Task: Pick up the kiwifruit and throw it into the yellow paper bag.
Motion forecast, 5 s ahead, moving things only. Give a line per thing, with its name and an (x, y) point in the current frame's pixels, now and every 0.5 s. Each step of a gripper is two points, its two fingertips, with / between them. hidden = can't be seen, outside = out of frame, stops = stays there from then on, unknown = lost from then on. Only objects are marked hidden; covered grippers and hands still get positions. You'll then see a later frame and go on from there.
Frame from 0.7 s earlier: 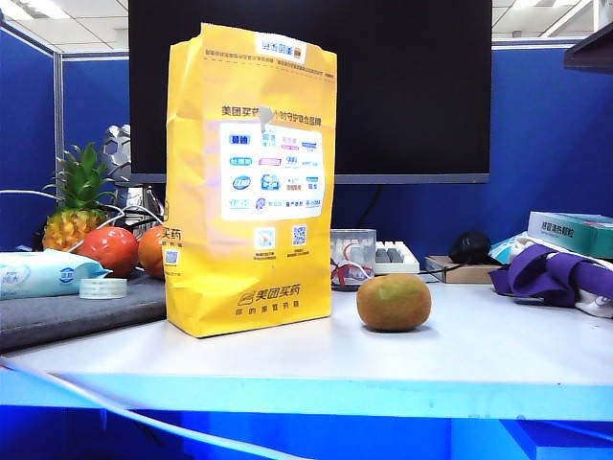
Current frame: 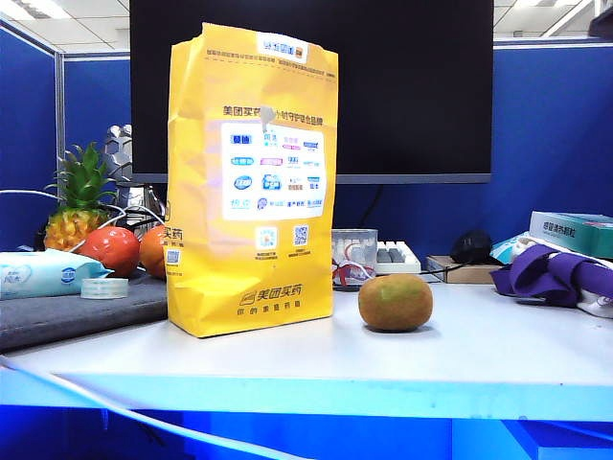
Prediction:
brown kiwifruit: (394, 303) (394, 303) (394, 303) (394, 303) (394, 303) (395, 301) (395, 280) (385, 217) hidden hidden hidden
robot's left gripper: outside (186, 25)/(225, 2) (269, 49)/(321, 45) (302, 61)/(349, 21) (301, 61)/(349, 22) (297, 63)/(346, 27) (293, 65)/(342, 32) (227, 47)/(283, 46) outside outside outside
robot's right gripper: (597, 27)/outside (521, 58)/(590, 86) (443, 131)/(500, 151) (419, 224)/(469, 249) (381, 229)/(425, 254) (379, 277)/(426, 296) (394, 295)/(421, 304) (383, 227)/(406, 237) (385, 57)/(406, 71) outside outside/(293, 26)

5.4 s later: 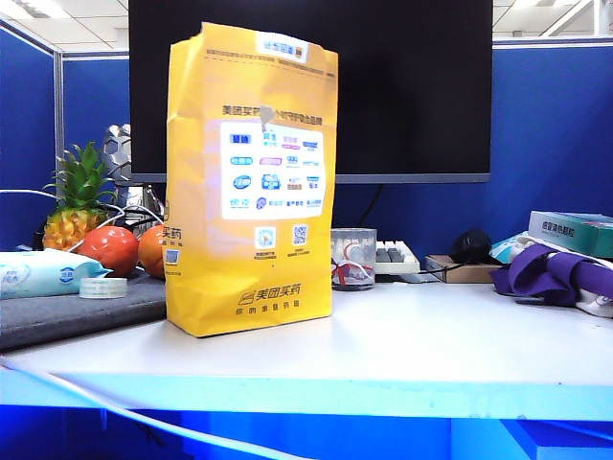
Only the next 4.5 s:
robot's right gripper: outside outside outside (539, 66)/(599, 121) (552, 129)/outside (534, 142)/(591, 188) (529, 87)/(568, 143) (555, 9)/(589, 73) (561, 10)/(594, 75) (560, 20)/(593, 85)

